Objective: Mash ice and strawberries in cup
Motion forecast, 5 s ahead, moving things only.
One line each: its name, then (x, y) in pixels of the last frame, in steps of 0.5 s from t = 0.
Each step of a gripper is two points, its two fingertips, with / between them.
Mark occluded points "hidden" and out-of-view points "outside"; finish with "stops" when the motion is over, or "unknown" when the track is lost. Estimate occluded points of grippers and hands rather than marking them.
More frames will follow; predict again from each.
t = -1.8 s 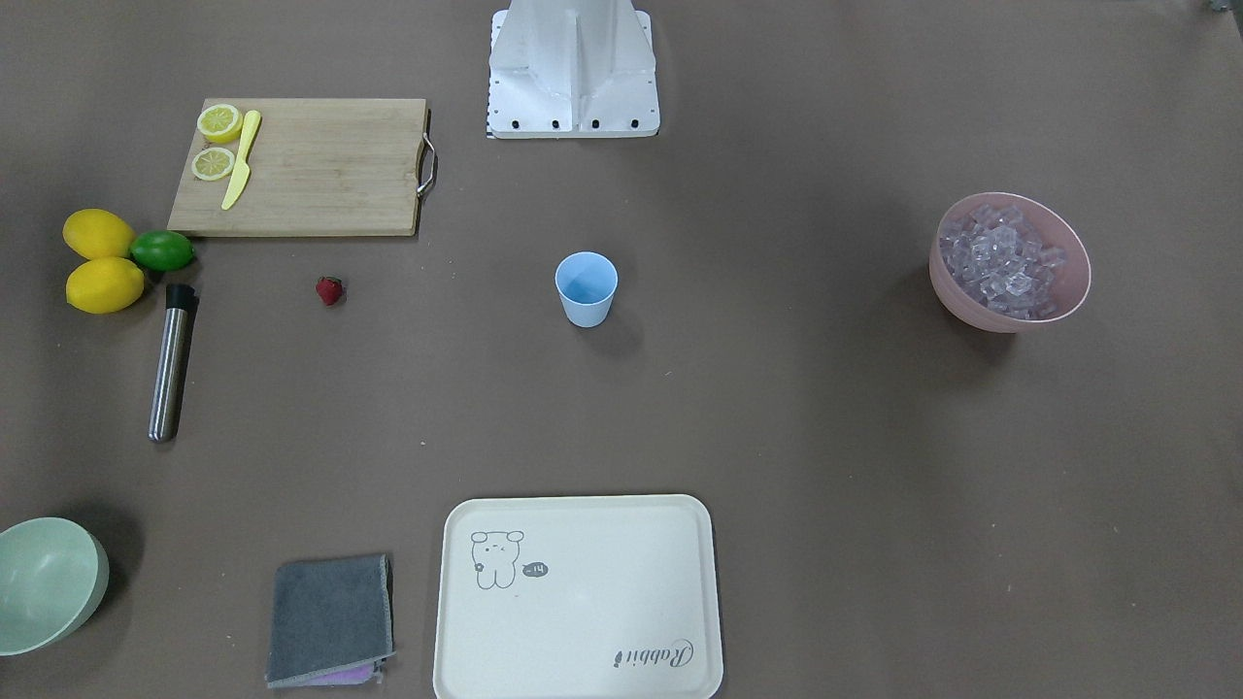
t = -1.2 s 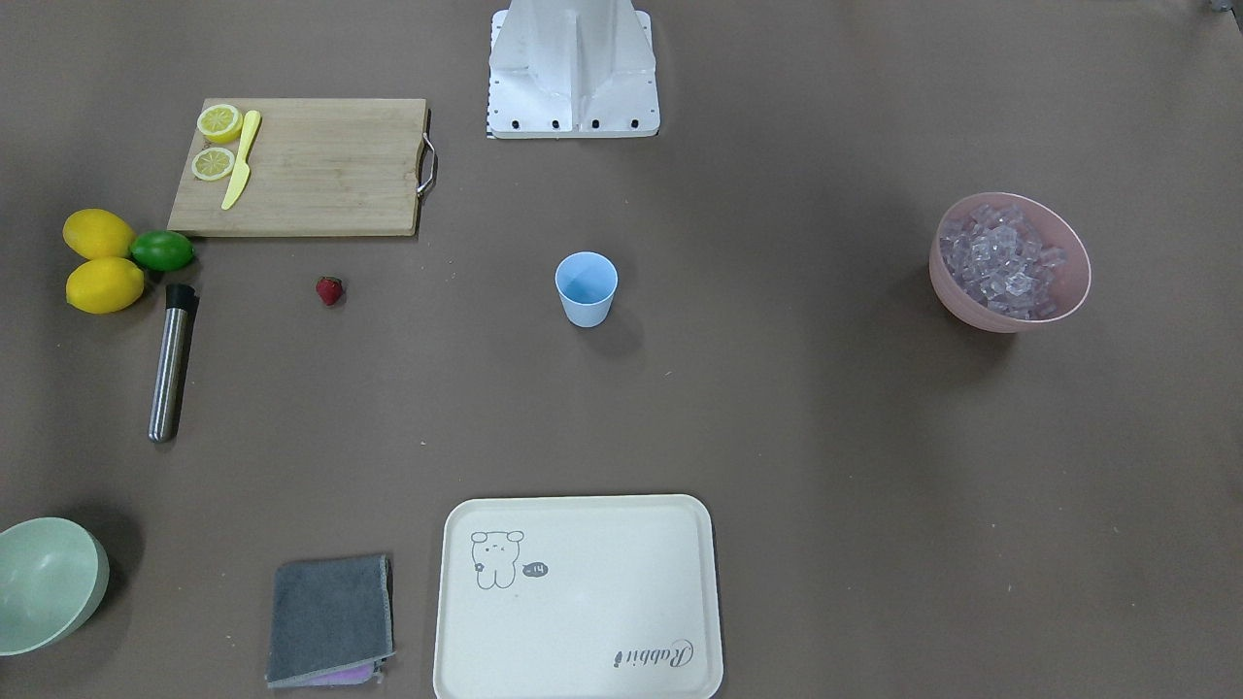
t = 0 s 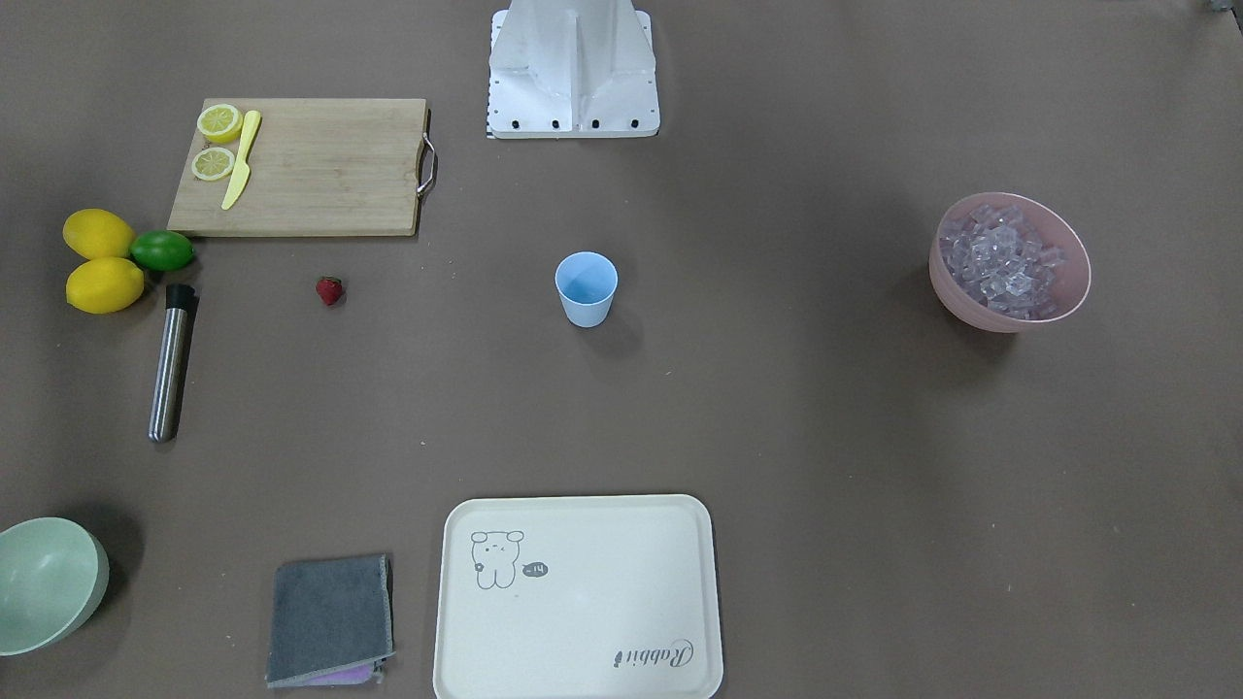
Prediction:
robot's left gripper: outside outside outside outside/(1229, 360) (1146, 386)/(1059, 352) (1086, 366)/(1017, 317) (1079, 333)/(1022, 281) (1056, 316)/(1007, 264) (1040, 296)/(997, 244) (1030, 285)/(990, 232) (1015, 284)/(977, 231)

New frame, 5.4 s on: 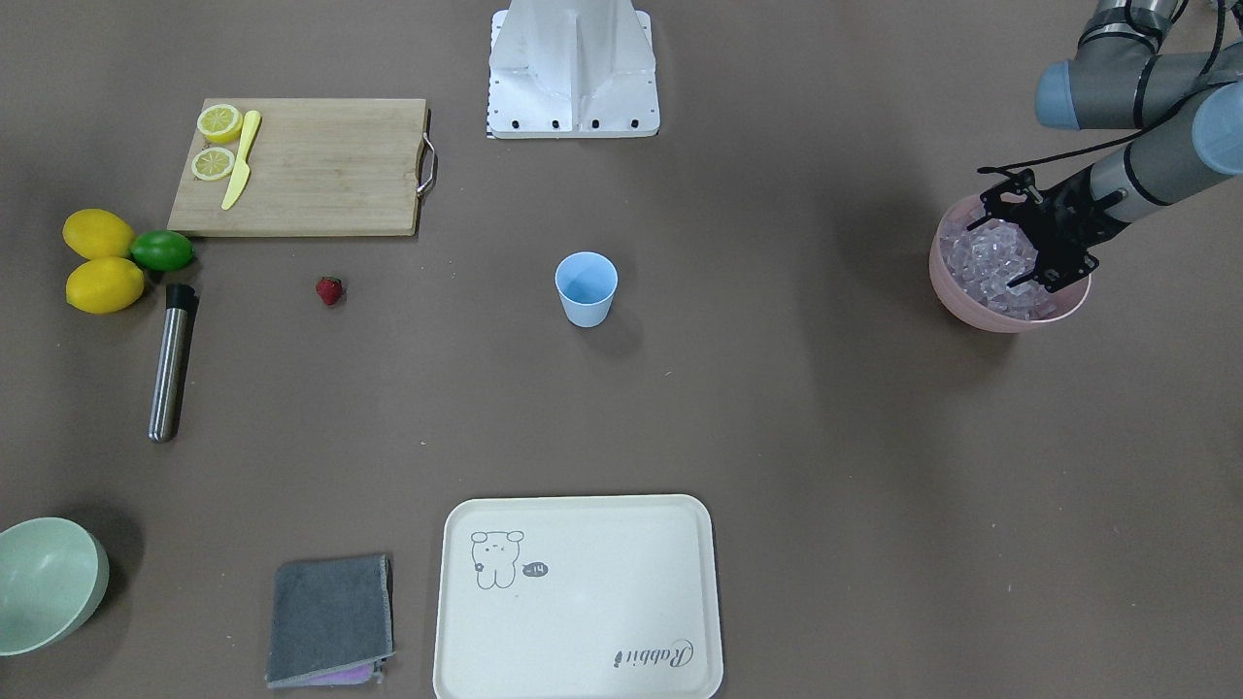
clear ice cube: (985, 262) (980, 265) (976, 269) (992, 283) (937, 290) (880, 297) (799, 293) (692, 277) (618, 263) (591, 263) (587, 278)
robot's left gripper: (1006, 281)/(972, 232) (987, 270)/(974, 251) (986, 279)/(973, 263) (1003, 292)/(990, 274) (987, 300)/(973, 282) (925, 314)/(911, 295) (802, 295)/(788, 276) (694, 281)/(680, 263) (622, 268)/(608, 251) (602, 264)/(588, 247) (595, 270)/(582, 253)

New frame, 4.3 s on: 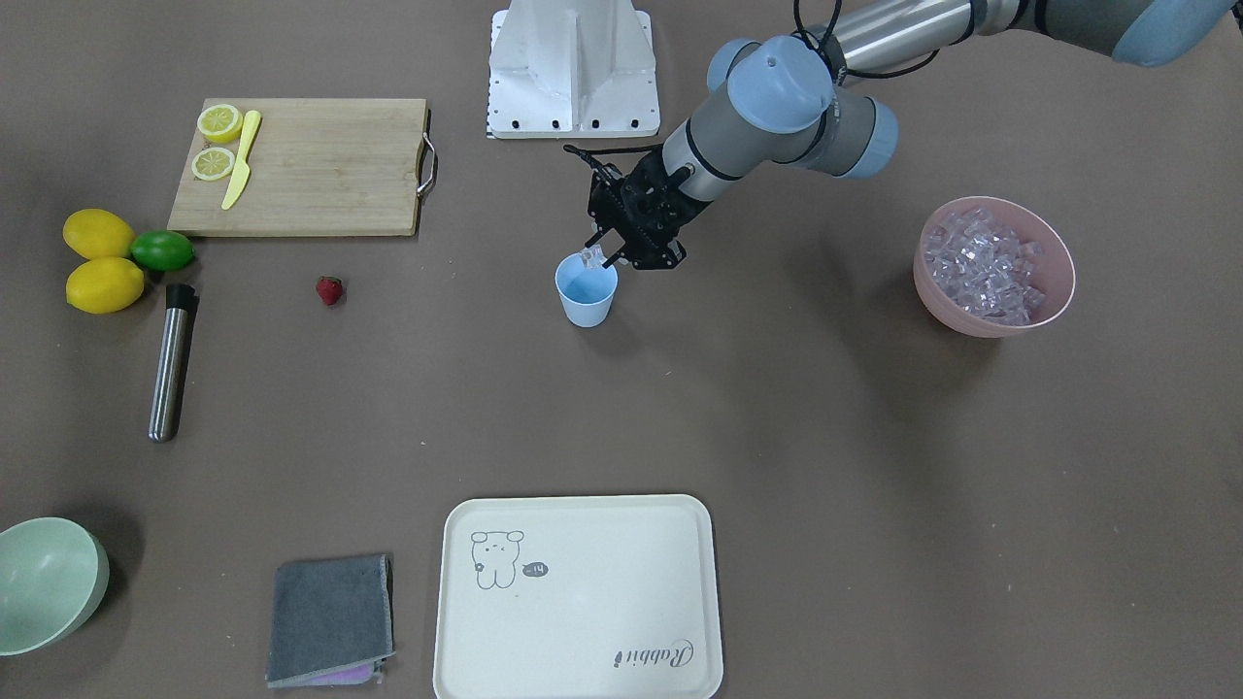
clear ice cube: (592, 256) (589, 271) (585, 286) stops
robot's left gripper: (606, 264)/(592, 247) (598, 267)/(584, 250) (598, 276)/(578, 251) (638, 295)/(591, 238) (773, 333)/(724, 272) (933, 353)/(883, 286) (1013, 338)/(968, 272) (1043, 314)/(1005, 254) (1042, 292)/(1012, 242) (1018, 279)/(992, 227) (999, 272)/(977, 222)

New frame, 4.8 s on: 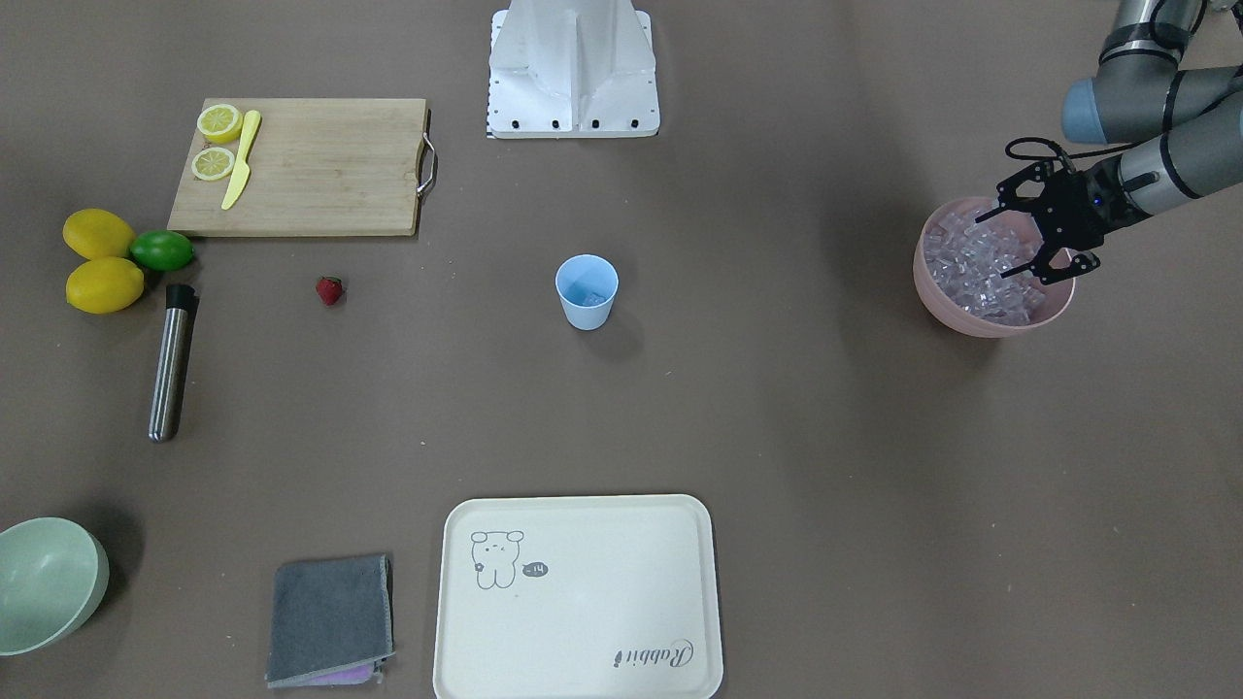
clear ice cube: (971, 252) (971, 252) (971, 252) (965, 265) (948, 286) (907, 295) (856, 299) (769, 291) (682, 282) (624, 276) (605, 273)
robot's left gripper: (1004, 274)/(980, 224) (993, 269)/(974, 224) (981, 262)/(971, 239) (968, 266)/(962, 252) (961, 295)/(954, 280) (943, 308)/(935, 292) (860, 304)/(852, 287) (743, 291)/(734, 275) (656, 283)/(646, 269) (605, 274)/(596, 260) (591, 268)/(581, 255)

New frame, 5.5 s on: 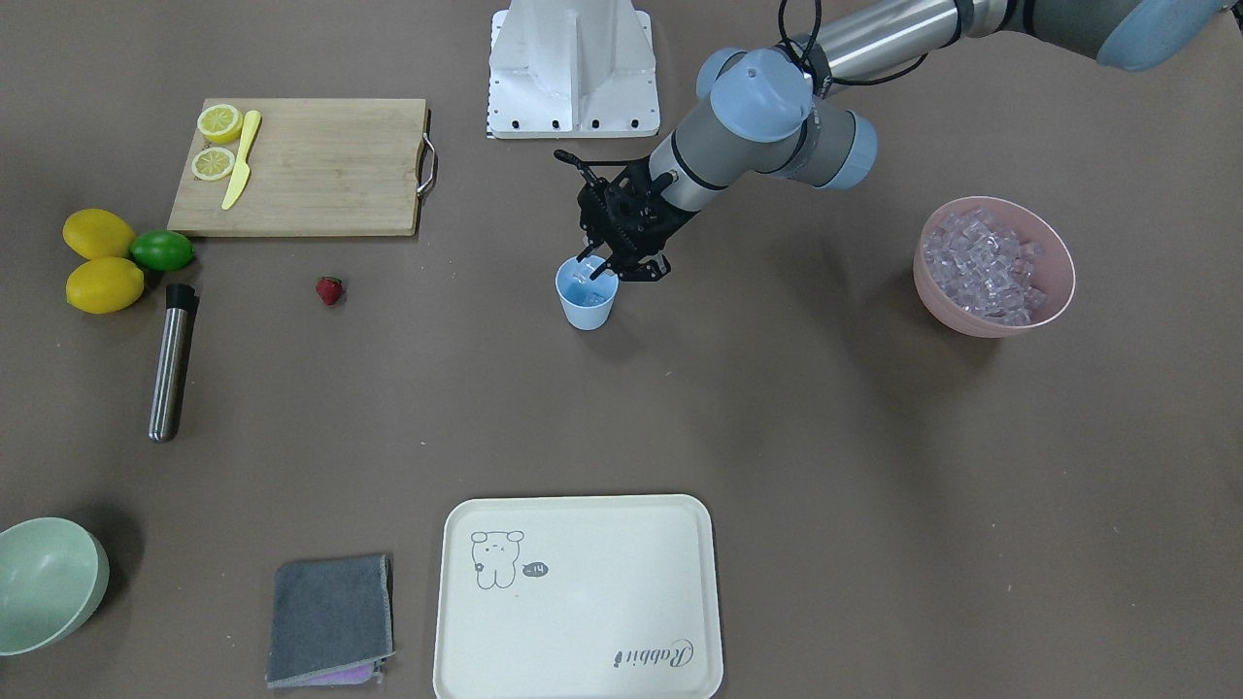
clear ice cube: (585, 270) (589, 290) stops
robot's left gripper: (593, 278)/(582, 263) (621, 301)/(581, 247) (707, 324)/(662, 261) (828, 345)/(786, 278) (944, 343)/(903, 274) (1015, 332)/(974, 268) (1042, 315)/(1001, 255) (1050, 301)/(1009, 243) (1039, 296)/(1000, 239) (1027, 296)/(990, 240) (1021, 300)/(984, 247)

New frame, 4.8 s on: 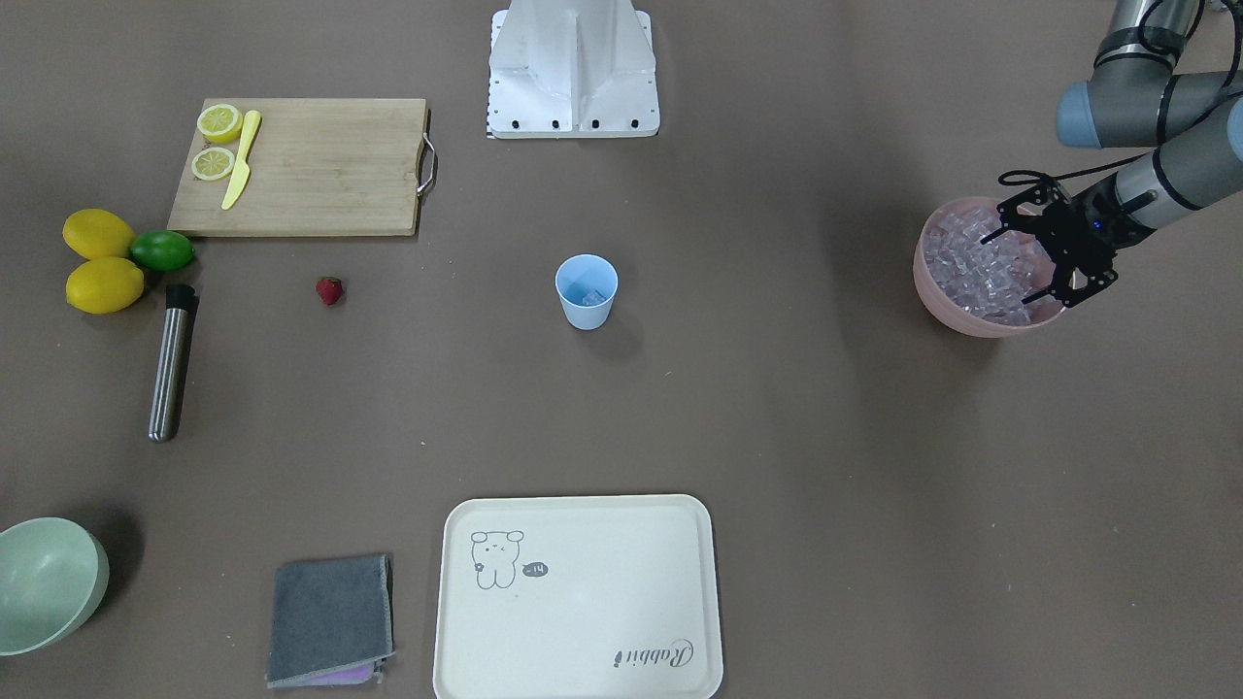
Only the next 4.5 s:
clear ice cube: (992, 276) (992, 276) (989, 275) (985, 274) (975, 281) (955, 299) (916, 299) (831, 282) (722, 259) (614, 235)
robot's left gripper: (1024, 299)/(986, 245) (1018, 299)/(983, 249) (996, 283)/(988, 270) (994, 276)/(985, 263) (992, 289)/(984, 275) (972, 308)/(963, 292) (896, 300)/(886, 284) (796, 279)/(787, 262) (679, 254)/(670, 239) (615, 238)/(605, 225)

